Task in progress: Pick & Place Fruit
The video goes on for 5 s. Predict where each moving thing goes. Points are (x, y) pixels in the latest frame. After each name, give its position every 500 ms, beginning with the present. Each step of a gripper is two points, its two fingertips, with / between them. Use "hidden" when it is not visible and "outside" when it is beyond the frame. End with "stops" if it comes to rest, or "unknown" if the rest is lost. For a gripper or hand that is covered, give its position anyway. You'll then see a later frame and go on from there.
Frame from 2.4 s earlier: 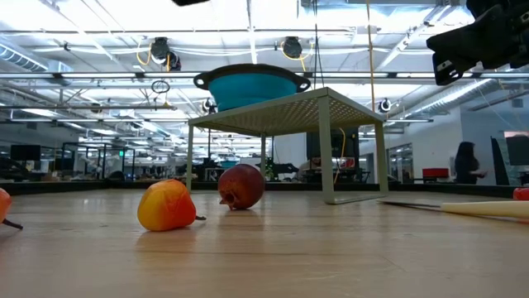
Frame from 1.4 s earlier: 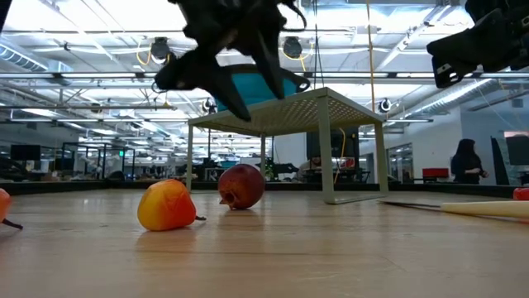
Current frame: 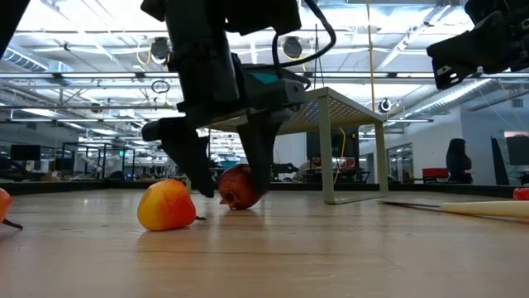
dark red pomegranate: (241, 186) (238, 187) (234, 188) (233, 173) (231, 94) (223, 7) (226, 3) (219, 1) (220, 0) hidden hidden
robot's left gripper: (212, 196)/(261, 190) (222, 194)/(264, 189) (228, 193)/(257, 191) (229, 189)/(253, 187) (236, 92)/(256, 77) (226, 23)/(243, 1) (230, 14)/outside (224, 0)/outside outside outside outside

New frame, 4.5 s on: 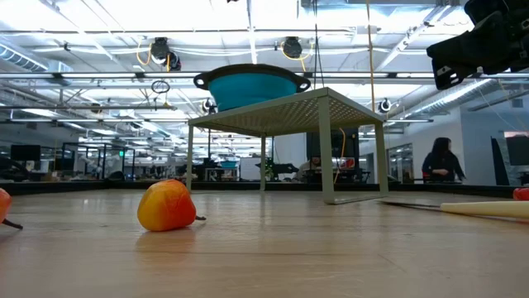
dark red pomegranate: hidden hidden hidden hidden hidden hidden (277, 15) (263, 47) (243, 58) hidden hidden
robot's left gripper: outside outside outside outside outside outside (278, 18)/outside (263, 48)/(273, 41) (244, 57)/(254, 54) (239, 69)/(248, 66) (246, 84)/(255, 83)

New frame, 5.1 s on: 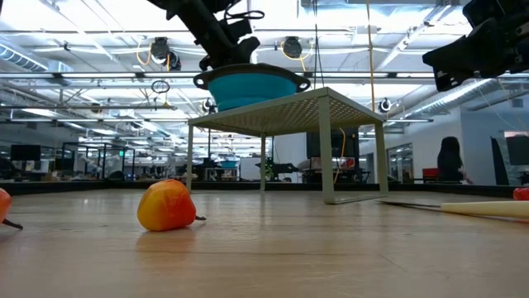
robot's left gripper: (245, 86)/(254, 86) (246, 86)/(255, 86) (244, 87)/(255, 86) (237, 73)/(251, 72) (236, 46)/(251, 40) (247, 24)/(262, 7) (250, 0)/outside outside (187, 1)/outside (94, 28)/outside outside/(52, 35)

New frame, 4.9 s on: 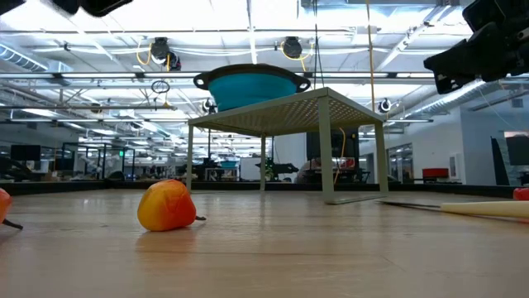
orange-red pear: (2, 207) (2, 207) (2, 207) (2, 207) (2, 207) (1, 208) (0, 209) (1, 182) (10, 64) (40, 9) (116, 7)
robot's left gripper: outside/(69, 14) outside/(6, 145) outside outside/(9, 214) outside outside outside outside outside/(7, 52) outside/(37, 1) (191, 29)/(203, 12)

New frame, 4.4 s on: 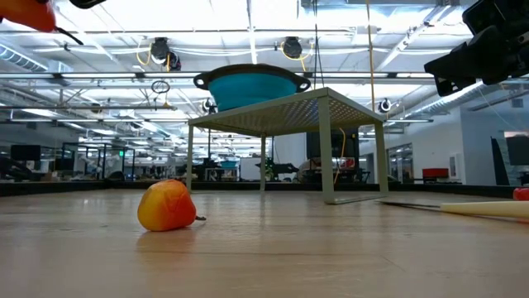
orange-red pear: (25, 10) (101, 7) (176, 5) (252, 2) (250, 13) (246, 25) (235, 46) (231, 61) hidden hidden hidden
robot's left gripper: outside (167, 38)/(181, 20) (229, 10)/(239, 1) (258, 9)/outside (259, 7)/outside (248, 36)/(256, 26) (238, 51)/(245, 46) (231, 66)/(238, 62) (233, 76)/(240, 74) (231, 80)/(236, 78) (232, 83)/(238, 82)

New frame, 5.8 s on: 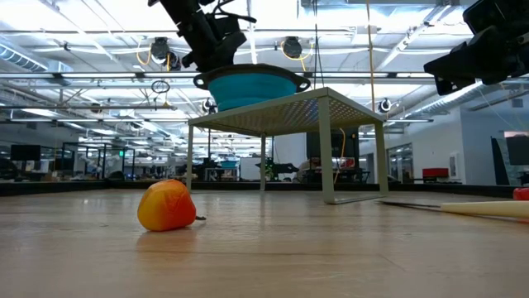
robot's left gripper: (231, 88)/(237, 87) (229, 80)/(241, 79) (236, 53)/(250, 47) (237, 44)/(251, 34) (251, 24)/(253, 22) (258, 1)/(258, 0) (251, 22)/(251, 22) (198, 23)/(198, 22) (162, 17)/(162, 17) (146, 30)/(146, 30) (139, 34)/(139, 34)
robot's right gripper: (427, 69)/(427, 69) (427, 69)/(427, 69) (427, 68)/(427, 68) (427, 68)/(427, 68) (427, 68)/(427, 68) (427, 68)/(427, 68) (427, 70)/(427, 70) (426, 72)/(426, 72) (418, 50)/(418, 50) (404, 43)/(404, 43) (386, 21)/(386, 21)

